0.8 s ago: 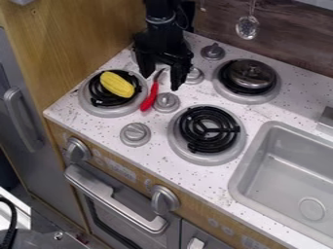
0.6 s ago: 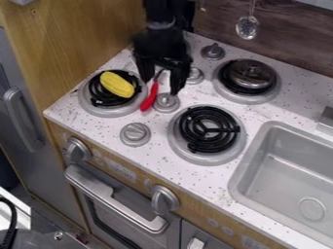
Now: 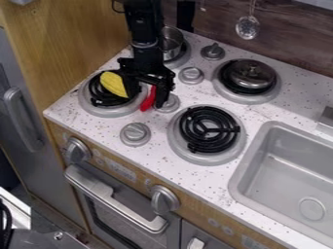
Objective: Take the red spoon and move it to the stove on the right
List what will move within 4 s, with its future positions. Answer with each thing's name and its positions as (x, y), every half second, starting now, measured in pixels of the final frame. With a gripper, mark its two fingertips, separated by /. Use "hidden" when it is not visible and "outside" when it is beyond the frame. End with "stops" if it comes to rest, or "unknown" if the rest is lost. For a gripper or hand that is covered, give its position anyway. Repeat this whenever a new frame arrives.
red-handled spoon: (154, 89) (154, 90) (155, 90) (154, 90) hidden hidden hidden hidden (204, 139)
black robot gripper: (131, 98)/(159, 108) (136, 106)/(162, 115) (138, 108)/(163, 119) (138, 109)/(151, 114) (156, 103)/(165, 107) (178, 114)/(188, 119) (180, 130)/(195, 137) (178, 144)/(198, 155) (176, 152)/(199, 165)

